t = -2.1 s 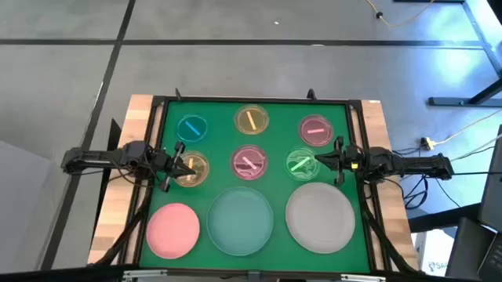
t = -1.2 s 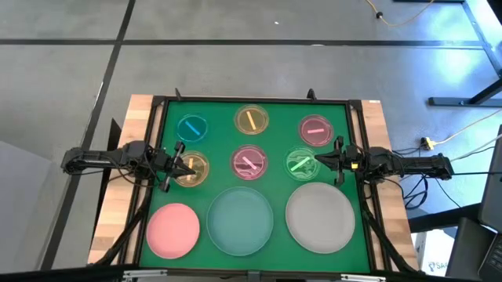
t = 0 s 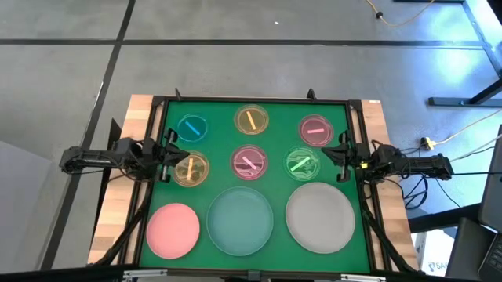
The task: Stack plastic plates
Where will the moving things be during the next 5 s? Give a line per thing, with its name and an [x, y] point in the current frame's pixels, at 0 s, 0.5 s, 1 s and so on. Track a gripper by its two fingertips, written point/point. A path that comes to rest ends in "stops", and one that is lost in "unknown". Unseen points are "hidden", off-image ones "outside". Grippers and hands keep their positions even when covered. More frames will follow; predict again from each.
large teal plate: [240, 221] [240, 221] [240, 221] [240, 221] [240, 221] [240, 220] [243, 219] [267, 215] [297, 215] [317, 213] [316, 216]
robot's left gripper: [190, 154]/[190, 154] [215, 161]/[215, 161] [242, 186]/[242, 186] [249, 184]/[249, 187] [249, 186]/[248, 192] [248, 186]/[247, 192] [250, 186]/[250, 186] [269, 179]/[269, 180] [297, 180]/[297, 180] [310, 180]/[310, 181] [309, 183]/[309, 188]
robot's right gripper: [322, 150]/[322, 150] [324, 154]/[324, 154] [322, 154]/[322, 154] [309, 159]/[309, 159] [300, 163]/[300, 163] [299, 162]/[299, 161] [300, 160]/[300, 160] [301, 156]/[301, 156] [306, 151]/[306, 151] stops

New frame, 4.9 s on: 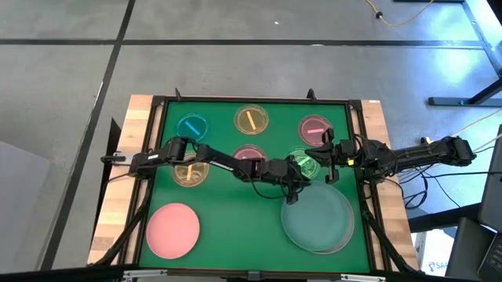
opaque pink plate: [173, 230] [173, 230] [173, 230] [173, 230] [173, 230] [173, 230] [172, 231] [176, 234] [201, 236] [235, 221] [249, 214]
robot's left gripper: [310, 181]/[311, 185] [293, 188]/[292, 194] [268, 198]/[267, 204] [243, 213]/[242, 219] [199, 204]/[200, 210] [189, 207]/[189, 213] [188, 205]/[188, 211] [190, 208]/[190, 214] [203, 206]/[203, 207] [238, 190]/[238, 190] [247, 185]/[248, 188]
robot's right gripper: [306, 151]/[306, 151] [307, 151]/[307, 151] [307, 151]/[307, 151] [304, 157]/[304, 157] [295, 163]/[295, 158] [295, 166]/[295, 157] [295, 166]/[295, 157] [295, 166]/[295, 157] [296, 165]/[295, 156] [296, 167]/[295, 158] [286, 177]/[284, 168]

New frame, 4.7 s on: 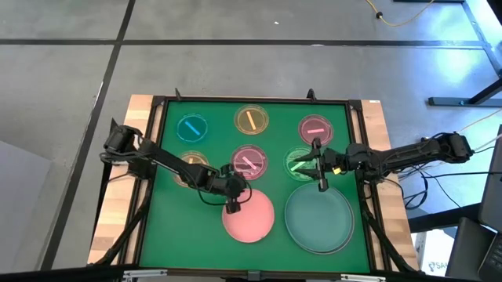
opaque pink plate: [248, 215] [249, 214] [250, 214] [252, 209] [254, 205] [267, 198] [299, 205] [320, 211] [319, 213] stops
robot's left gripper: [244, 190]/[245, 191] [246, 187]/[247, 191] [238, 203]/[239, 208] stops
robot's right gripper: [295, 170]/[294, 161] [278, 184]/[276, 176] [272, 226]/[268, 218] [271, 233]/[266, 225] [267, 228]/[267, 227] [278, 222]/[278, 222] [313, 226]/[313, 226] [319, 233]/[319, 233] [314, 231]/[312, 222] [307, 184]/[309, 176] [306, 164]/[308, 157]

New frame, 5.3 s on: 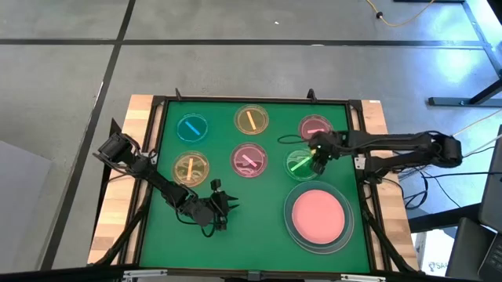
small translucent green plate: [302, 163] [302, 163] [302, 164] [302, 162] [299, 157] [299, 168] [305, 192] [316, 215] [316, 219] stops
robot's right gripper: [313, 158]/[316, 152] [313, 156]/[318, 151] [311, 155]/[313, 153] [310, 148]/[310, 148] [309, 139]/[309, 139] [309, 150]/[309, 150] [311, 179]/[311, 179] [320, 198]/[320, 198] [319, 199]/[319, 199] [318, 200]/[318, 195] [306, 174]/[308, 166]

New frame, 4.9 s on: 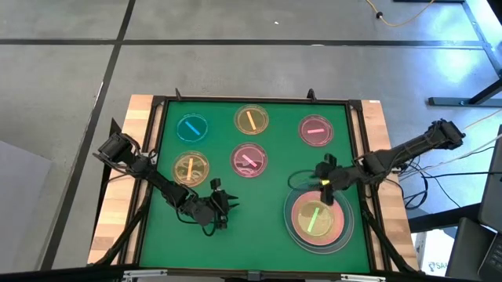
small translucent pink plate: [315, 130] [315, 130] [315, 130] [315, 130] [315, 131] [312, 133] [310, 140] [308, 157] [312, 183] [316, 210] [316, 211]
robot's right gripper: [308, 184]/[309, 177] [307, 155]/[310, 148] [305, 145]/[309, 139] [306, 146]/[309, 141] [307, 143]/[309, 141] [307, 143]/[307, 143] [306, 153]/[306, 153] [307, 171]/[307, 171] [315, 202]/[315, 202] [325, 231]/[325, 231] [323, 231]/[323, 231]

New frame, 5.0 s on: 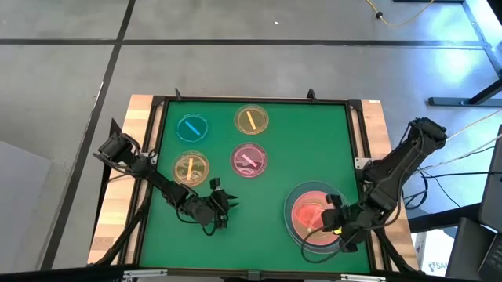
small translucent pink plate: [249, 160] [249, 160] [249, 160] [249, 160] [249, 159] [250, 155] [250, 154] [250, 163] [259, 179] [263, 183] [263, 180]
robot's left gripper: [238, 199]/[239, 203] [238, 197]/[239, 202] [246, 195]/[247, 200] [256, 171]/[256, 176] [248, 173]/[248, 178] [250, 168]/[250, 172] [249, 170]/[249, 174] [251, 178]/[251, 178] [261, 196]/[261, 196] [260, 198]/[260, 198] [258, 193]/[258, 193]
robot's right gripper: [323, 231]/[323, 231] [322, 232]/[321, 226] [309, 215]/[309, 207] [296, 198]/[296, 190] [289, 185]/[289, 178] [289, 185]/[290, 178] [289, 185]/[290, 178] [289, 185]/[290, 178] [277, 196]/[277, 189] [274, 197]/[274, 189] [273, 198]/[272, 190]

